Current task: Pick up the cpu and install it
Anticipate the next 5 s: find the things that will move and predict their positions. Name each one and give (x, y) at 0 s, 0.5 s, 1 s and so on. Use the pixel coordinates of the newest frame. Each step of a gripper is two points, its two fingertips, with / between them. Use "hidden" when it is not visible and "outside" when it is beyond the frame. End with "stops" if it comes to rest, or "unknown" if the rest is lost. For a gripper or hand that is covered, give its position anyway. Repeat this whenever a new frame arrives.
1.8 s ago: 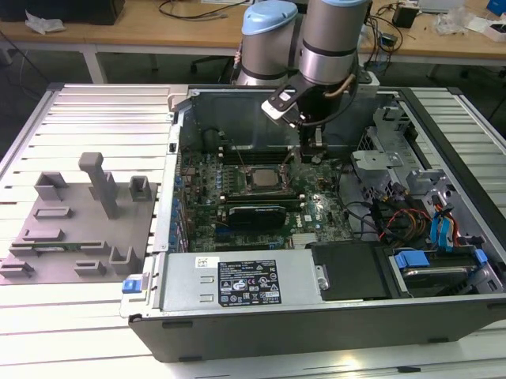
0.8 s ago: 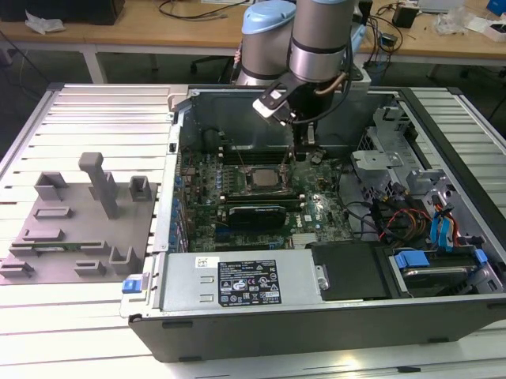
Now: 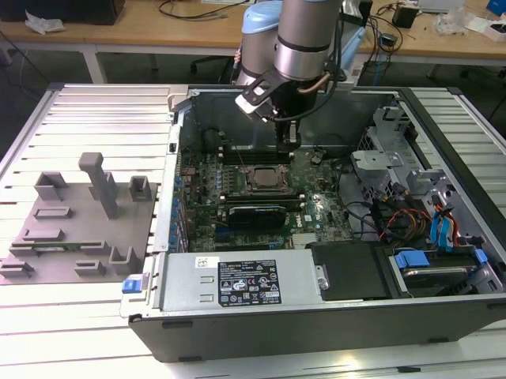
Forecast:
gripper: (280, 159)/(280, 159) (277, 161)/(277, 161) (275, 163)/(275, 163) stops

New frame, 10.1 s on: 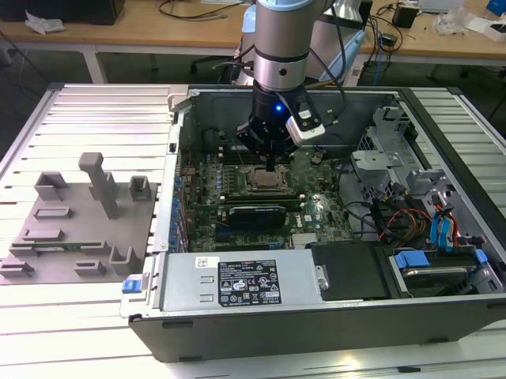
gripper: (270, 170)/(269, 170) (270, 170)/(269, 170) (270, 167)/(270, 167) (271, 162)/(270, 162) (271, 161)/(270, 161) (270, 161)/(270, 161) (261, 161)/(261, 161) (250, 161)/(249, 161) (241, 161)/(240, 161) (235, 161)/(235, 161) (233, 161)/(233, 161)

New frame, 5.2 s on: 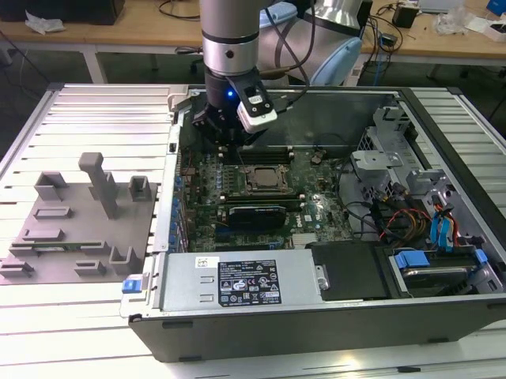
metal CPU socket lever: (239, 155) (239, 155) (239, 155) (239, 155) (239, 155) (239, 155) (240, 155) (245, 156) (251, 157) (256, 158) (261, 159)
gripper: (233, 161)/(232, 161) (232, 158)/(232, 158) (230, 158)/(229, 158) (228, 155)/(228, 155) (226, 151)/(226, 151) (226, 147)/(226, 147) (229, 148)/(229, 148) (233, 149)/(233, 149) (239, 150)/(238, 150) (243, 151)/(243, 151) (244, 152)/(244, 152)

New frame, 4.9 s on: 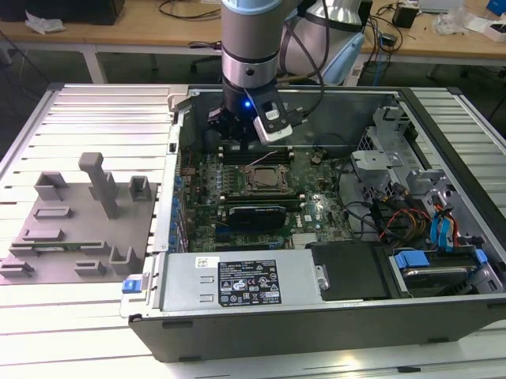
gripper: (244, 152)/(244, 152) (246, 153)/(246, 153) (251, 156)/(250, 156) (254, 159)/(253, 159) (258, 159)/(258, 159) (260, 157)/(260, 157) (261, 159)/(260, 158) (261, 160)/(260, 160) (262, 163)/(261, 162) stops

